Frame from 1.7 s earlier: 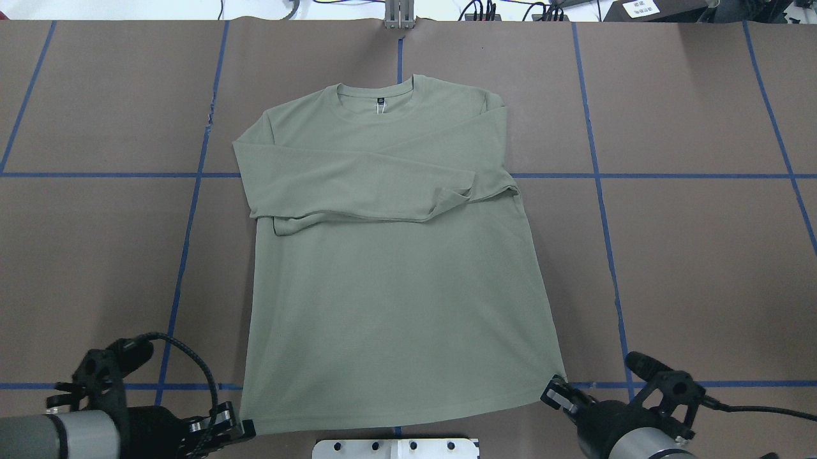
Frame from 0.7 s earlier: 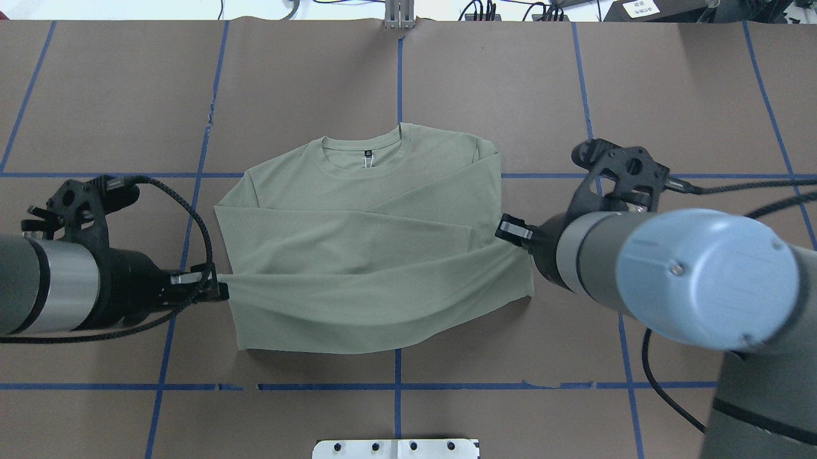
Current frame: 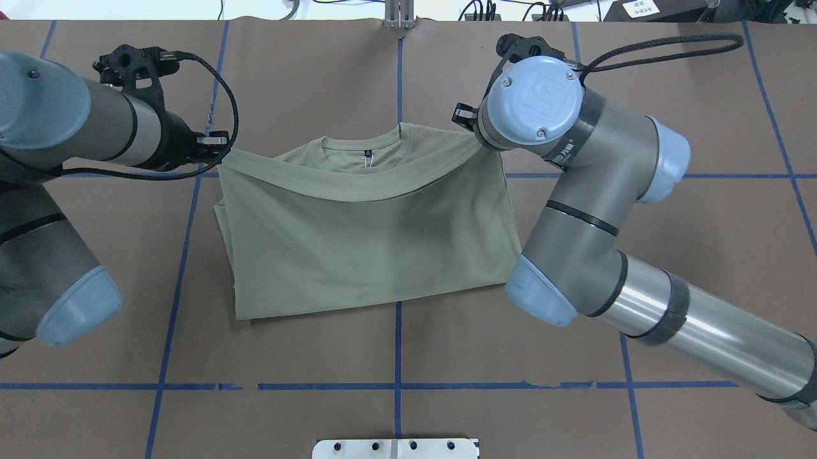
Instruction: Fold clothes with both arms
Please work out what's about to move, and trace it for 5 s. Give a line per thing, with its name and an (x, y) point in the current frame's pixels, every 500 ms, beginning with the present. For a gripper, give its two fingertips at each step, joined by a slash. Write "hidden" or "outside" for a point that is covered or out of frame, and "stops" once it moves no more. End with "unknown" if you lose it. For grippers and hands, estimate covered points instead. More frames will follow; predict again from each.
green long-sleeve shirt: (370, 223) (368, 221) (368, 221) (368, 221) (368, 221) (368, 221) (368, 221) (368, 221) (367, 221) (355, 217) (320, 204)
robot's left gripper: (217, 159)/(219, 159) (222, 153)/(224, 153) (223, 151)/(225, 151) (199, 170)/(238, 170) (198, 271)/(241, 265) (226, 305)/(254, 297) (235, 305)/(257, 298) (239, 304)/(258, 298) (254, 298)/(255, 298) (216, 278)/(218, 277) (167, 168)/(169, 168)
robot's right gripper: (486, 133)/(488, 134) (477, 128)/(479, 129) (478, 129)/(485, 131) (460, 120)/(497, 128) (455, 119)/(500, 129) (454, 120)/(499, 130) (455, 120)/(500, 130) (456, 121)/(501, 131) (456, 123)/(502, 133) stops

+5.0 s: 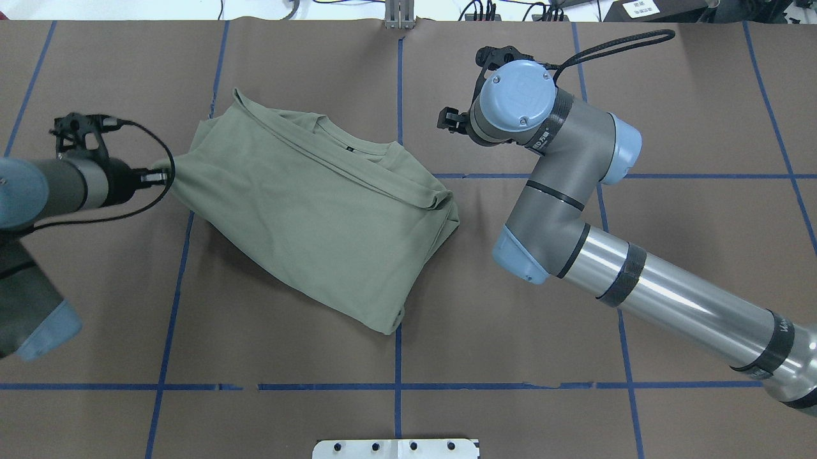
green long-sleeve shirt: (322, 205) (290, 180) (258, 155) (249, 150) stops
robot's left gripper: (167, 176)/(168, 176) (180, 77)/(181, 77) (124, 70)/(126, 70) (88, 88)/(116, 98) (69, 93)/(110, 111) (63, 95)/(106, 114) stops
robot's right gripper: (453, 128)/(499, 138) (445, 136)/(490, 145) (436, 138)/(482, 148) (409, 129)/(455, 140) (342, 112)/(386, 126) (332, 128)/(368, 136) (334, 142)/(367, 148) (337, 147)/(364, 151) (339, 150)/(361, 153) (341, 152)/(362, 155) (348, 154)/(355, 155)

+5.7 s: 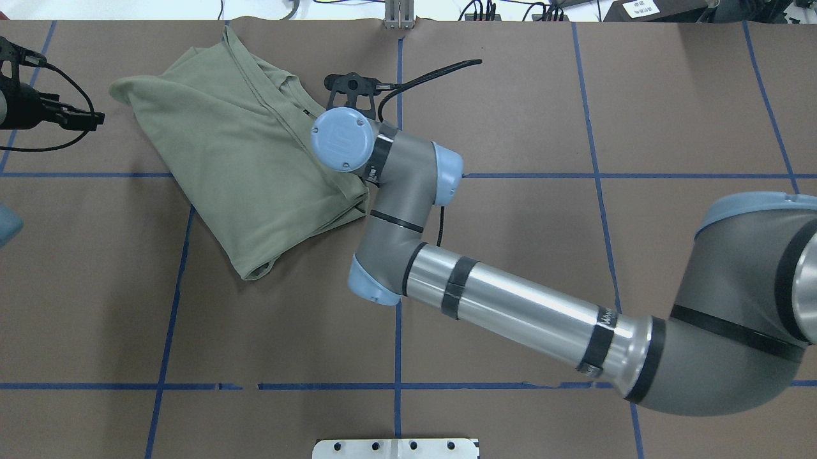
green long-sleeve shirt: (251, 148) (295, 174) (343, 221) (363, 244) (369, 252) stops
robot's right gripper: (356, 143)/(357, 143) (398, 178)/(399, 178) (441, 249)/(442, 249) (460, 293)/(461, 293) (454, 311)/(460, 311) (426, 282)/(464, 280) (393, 267)/(443, 257) (404, 277)/(442, 263) (410, 280)/(444, 266) (424, 273)/(443, 265) (460, 270)/(464, 268)

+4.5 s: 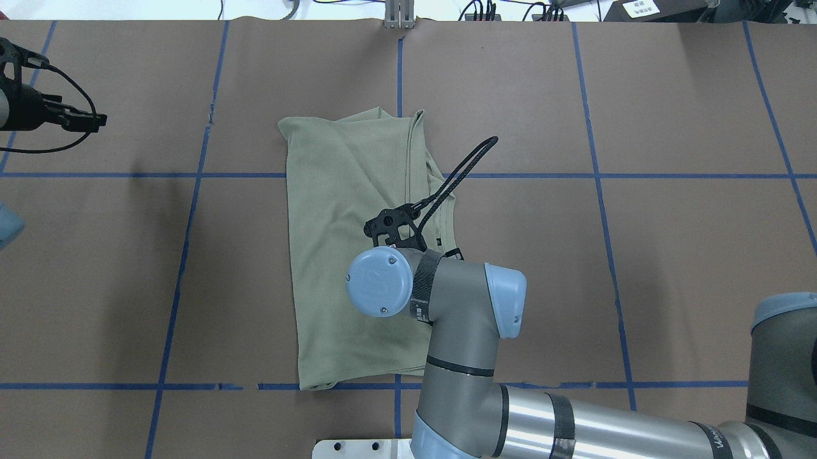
robot's right gripper: (426, 272)/(443, 265) (464, 271)/(469, 269) (469, 274)/(499, 261) (417, 289)/(467, 276) (421, 314)/(468, 304) (438, 318)/(484, 307) (478, 320)/(525, 307) (488, 320)/(536, 306) (421, 255)/(470, 243) (402, 216)/(446, 204) (412, 225)/(451, 213)

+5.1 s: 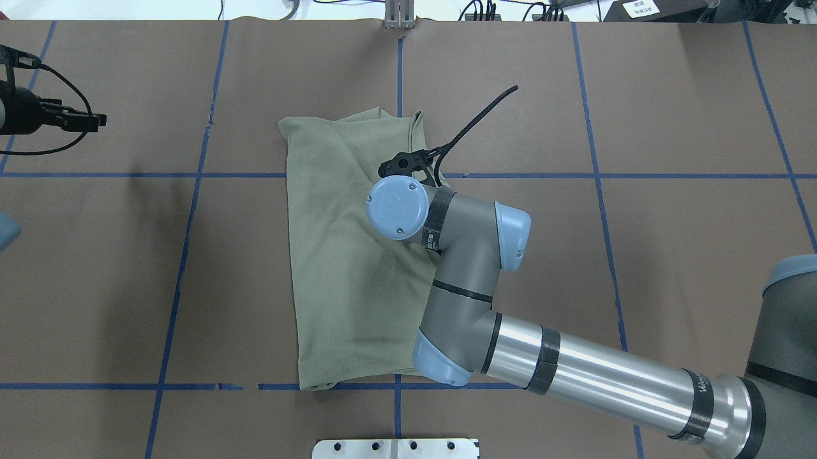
robot's left gripper: (62, 105)/(104, 120) (62, 105)/(104, 120) (60, 108)/(102, 122) (63, 114)/(103, 127) (84, 151)/(121, 156) (165, 237)/(201, 226) (259, 312)/(286, 289) (294, 360)/(323, 336) (294, 387)/(325, 364) stops
robot's right gripper: (415, 228)/(454, 215) (434, 219)/(472, 204) (464, 209)/(500, 195) (475, 194)/(508, 183) (459, 209)/(510, 207) (463, 243)/(508, 258) (457, 258)/(496, 282) (454, 264)/(493, 287) (453, 267)/(492, 290) stops

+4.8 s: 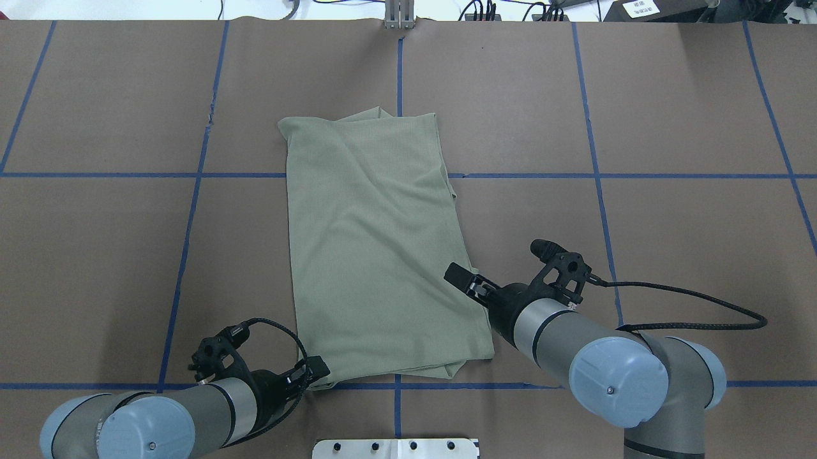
green long-sleeve shirt: (378, 252) (378, 252) (378, 252) (378, 252) (378, 252) (378, 252) (378, 252) (378, 251) (378, 278) stops
robot's left gripper: (300, 388)/(327, 368) (305, 384)/(323, 371) (318, 380)/(320, 379) (319, 379)/(321, 378) (320, 379)/(321, 378) (320, 379)/(321, 378) (320, 379)/(322, 378) (325, 376)/(327, 375) (320, 389)/(322, 388) (299, 386)/(301, 385) (301, 294)/(303, 293)
robot's right gripper: (450, 269)/(490, 292) (447, 275)/(487, 298) (443, 297)/(478, 320) (440, 323)/(472, 345) (440, 335)/(473, 356) (433, 336)/(463, 356) (437, 338)/(454, 350) (443, 331)/(445, 333) (457, 341)/(459, 342) (463, 346)/(466, 348) (430, 262)/(432, 264)

